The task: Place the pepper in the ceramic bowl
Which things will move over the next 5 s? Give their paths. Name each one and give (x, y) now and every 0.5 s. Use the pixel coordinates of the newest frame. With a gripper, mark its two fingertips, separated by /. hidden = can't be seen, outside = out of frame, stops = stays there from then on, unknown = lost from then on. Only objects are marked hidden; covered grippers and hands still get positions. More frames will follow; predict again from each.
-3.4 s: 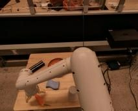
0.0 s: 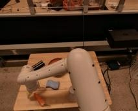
orange-red pepper: (40, 100) (40, 100) (40, 100) (40, 100) (40, 100) (40, 100) (40, 100) (41, 97) (43, 92) (45, 88) (47, 84)
robot's right gripper: (43, 89)/(28, 98) (43, 88)/(28, 97) (42, 88)/(28, 98) (42, 91)/(27, 101) (41, 94)/(32, 101) (37, 97)/(36, 98) (37, 97)/(36, 98) (37, 95)/(36, 96) (39, 91)/(38, 92) (42, 84)/(41, 85) (45, 80)/(44, 81)

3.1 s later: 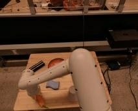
orange-red pepper: (40, 100) (42, 96) (43, 91) (45, 87) (48, 84) (50, 80) (53, 78) (54, 76) (54, 74) (55, 73) (55, 72)
robot's right gripper: (37, 97)/(36, 98) (38, 93)/(37, 94) (39, 90)/(38, 91) (43, 83)/(42, 84) (45, 80)/(44, 80) (48, 76)/(47, 77) (51, 74)/(50, 74) (52, 72)/(51, 72) (53, 70)/(52, 70) (53, 69)/(52, 69) (54, 68)/(53, 68)

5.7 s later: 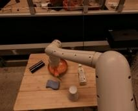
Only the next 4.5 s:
robot's right gripper: (54, 67)/(53, 67) (56, 67)/(52, 68) (56, 66)/(52, 67) (57, 66)/(52, 67) (57, 66)/(52, 67) (57, 65)/(52, 66) (57, 65)/(52, 66) (57, 65)/(52, 66) (57, 65)/(52, 65) (59, 64)/(51, 65)

